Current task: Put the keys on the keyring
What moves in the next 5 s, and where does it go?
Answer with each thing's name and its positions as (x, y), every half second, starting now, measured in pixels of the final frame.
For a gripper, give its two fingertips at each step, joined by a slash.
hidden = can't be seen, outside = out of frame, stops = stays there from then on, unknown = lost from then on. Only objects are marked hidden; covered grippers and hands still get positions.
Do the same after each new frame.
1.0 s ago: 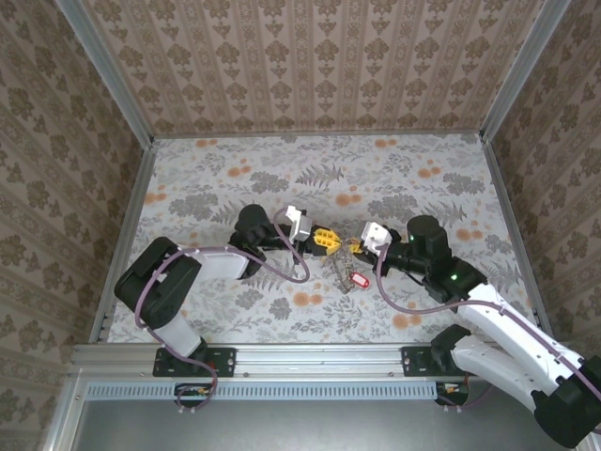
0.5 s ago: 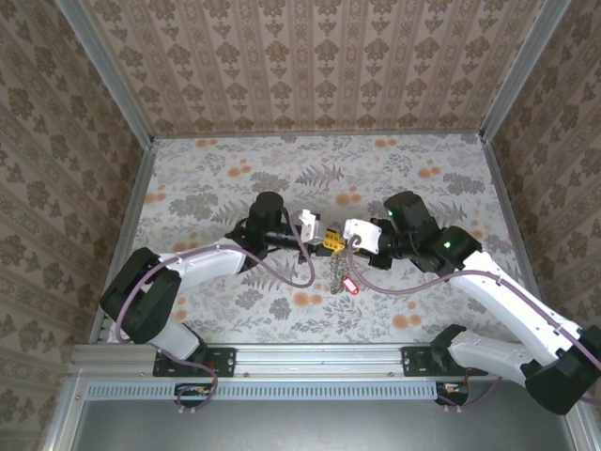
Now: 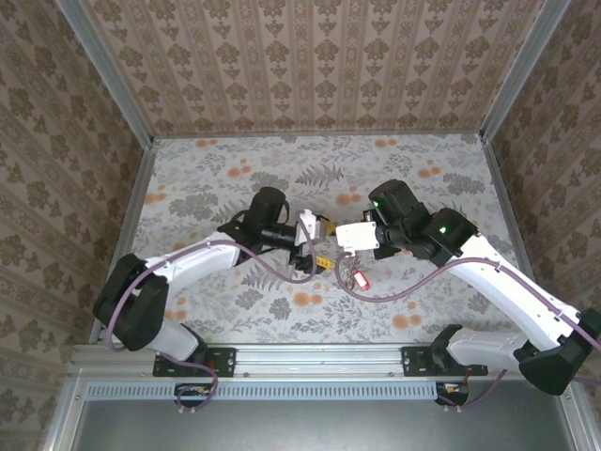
metal keyring disc with tagged keys: (347, 265) (349, 243) (346, 229) (288, 238) (288, 251) (305, 259) (313, 262) stops
robot's left gripper: (336, 236)/(333, 264) (270, 199)/(287, 220) (221, 204)/(252, 216) (169, 229)/(200, 213) (179, 228)/(205, 208) (187, 224)/(213, 206) (194, 213)/(223, 201) (169, 197)/(206, 194) (186, 203)/(222, 214) (192, 219)/(225, 224) (181, 211)/(214, 212)
robot's right gripper: (364, 230)/(364, 229) (366, 197)/(365, 196) (359, 178)/(358, 177) (299, 199)/(298, 198) (312, 239)/(312, 238) (342, 256)/(342, 253) (371, 255)/(372, 249) (392, 207)/(422, 179) (396, 217)/(433, 206) (400, 223)/(433, 219) (404, 206)/(437, 207)

